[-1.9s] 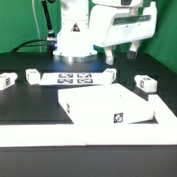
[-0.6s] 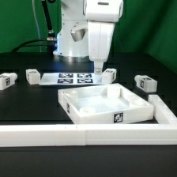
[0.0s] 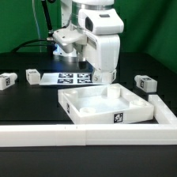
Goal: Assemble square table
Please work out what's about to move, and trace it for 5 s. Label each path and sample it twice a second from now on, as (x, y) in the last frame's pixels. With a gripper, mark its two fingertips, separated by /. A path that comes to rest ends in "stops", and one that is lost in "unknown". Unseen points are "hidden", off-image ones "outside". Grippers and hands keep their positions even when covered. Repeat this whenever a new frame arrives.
white square tabletop: (105, 103) (105, 103) (105, 103) (105, 103) (103, 102) (105, 102) (110, 106) (115, 110) (119, 113) stops
gripper: (93, 80)/(82, 69) (92, 85)/(79, 72) (92, 92)/(81, 84) (90, 98)/(80, 88) (85, 93)/(84, 92) (85, 93)/(84, 92) (90, 93)/(90, 93) (102, 100)/(101, 99) (110, 101)/(110, 99) (110, 103)/(109, 98) (111, 107)/(108, 93)

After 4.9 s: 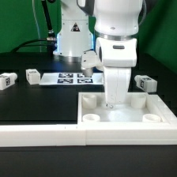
gripper: (111, 107)/(108, 93) (111, 107)/(108, 93) (117, 88)/(121, 77) (127, 82)/(138, 73) (144, 77)/(163, 72) (148, 78)/(170, 74) (142, 75)/(163, 72) (144, 75)/(164, 73) (145, 77)/(164, 74) (145, 86)/(164, 82) (150, 85)/(159, 84)

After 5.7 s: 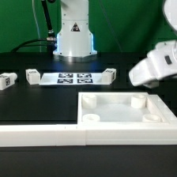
white table leg: (147, 81) (142, 65) (137, 49) (133, 41) (139, 48) (147, 50) (144, 64) (151, 81) (155, 91) (157, 96) (155, 100)
gripper: (149, 83)/(158, 80) (138, 56)/(148, 54) (139, 55)/(149, 53) (130, 38)/(142, 35) (136, 38)/(149, 36) (139, 31)/(155, 31) (136, 51)/(151, 50) (148, 69)/(163, 67) (149, 79)/(163, 77) (150, 84)/(165, 82) (148, 86)/(164, 84)

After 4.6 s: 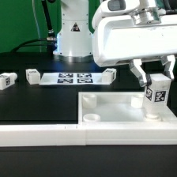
white table leg: (157, 97) (154, 101) (155, 101) (155, 101) (155, 101) (155, 101) (154, 101) (153, 101) (154, 102) stops
gripper: (150, 84)/(165, 82) (144, 86)/(168, 83) (139, 87)/(172, 83) (143, 88)/outside (145, 90)/outside (134, 92)/(169, 86) (138, 93)/(172, 87) (146, 91)/(163, 90) (149, 89)/(162, 93) (150, 90)/(158, 95) (143, 91)/(175, 94)

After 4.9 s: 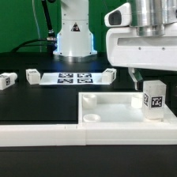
gripper: (145, 90)/(175, 94) (138, 94)/(175, 92) (145, 94)/(172, 93) (149, 93)/(164, 96) (151, 94)/(159, 98) (145, 93)/(175, 97) (138, 95)/(175, 94) (141, 98)/(174, 95) (146, 97)/(163, 97) (149, 96)/(157, 100) (151, 94)/(171, 99)

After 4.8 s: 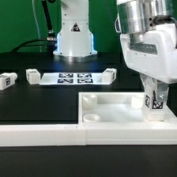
gripper: (153, 96)/(160, 99) (147, 95)/outside (139, 95)/(175, 93) (146, 94)/(170, 94) (148, 93)/(165, 95) (149, 92)/(158, 97) (155, 92)/(156, 97) (156, 92)/(154, 97) (157, 89)/(154, 101) (164, 63)/(163, 71) (164, 66)/(163, 74)

